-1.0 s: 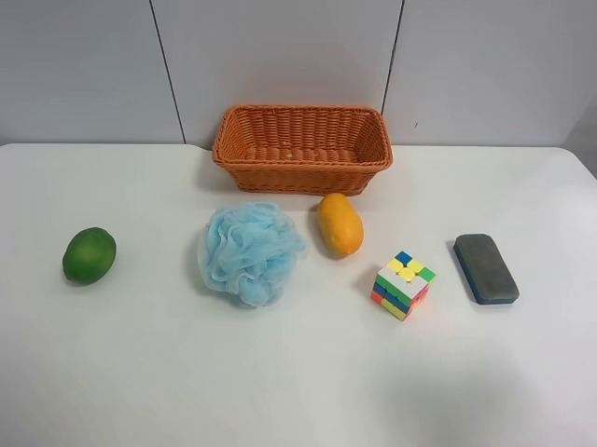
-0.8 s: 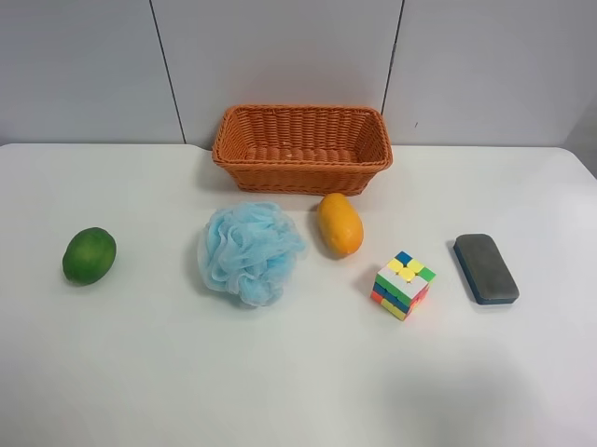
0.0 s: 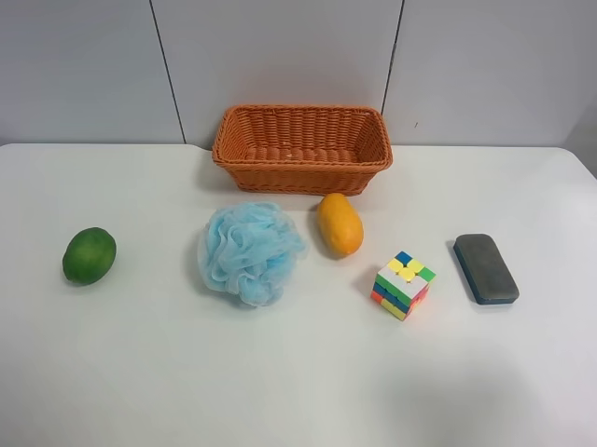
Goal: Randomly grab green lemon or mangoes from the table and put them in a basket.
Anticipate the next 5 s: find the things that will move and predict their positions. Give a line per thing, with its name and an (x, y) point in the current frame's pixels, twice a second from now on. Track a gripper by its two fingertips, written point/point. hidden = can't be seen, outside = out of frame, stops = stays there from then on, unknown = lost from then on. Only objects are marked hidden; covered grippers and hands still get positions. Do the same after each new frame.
black robot gripper: outside outside outside (110, 120)/(208, 123) (212, 139)/(303, 143) (276, 177)/(359, 181) (299, 198)/(375, 196) (309, 215)/(379, 212) (310, 228)/(374, 227) (314, 232)/(368, 231) (319, 237)/(362, 235)

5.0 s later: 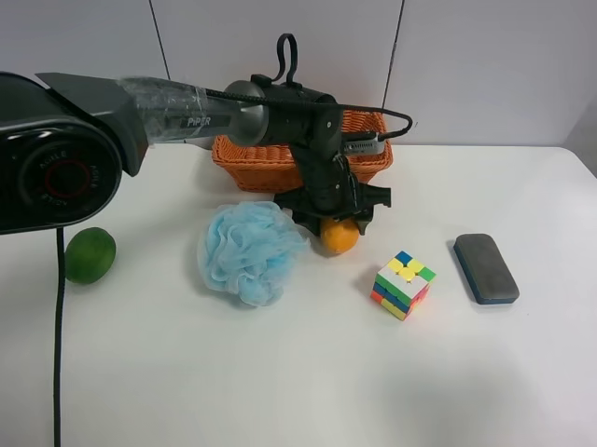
yellow mango: (339, 224) (331, 210) (330, 177) (282, 125) (267, 101) (274, 130) (277, 145) stops
black robot gripper: (319, 237)/(362, 235) (307, 222)/(356, 222) (307, 190)/(359, 193) (260, 134)/(312, 134) (249, 103)/(293, 101) (258, 130)/(297, 128) (248, 132)/(303, 132) (175, 88)/(248, 90) (120, 54)/(203, 58) outside outside

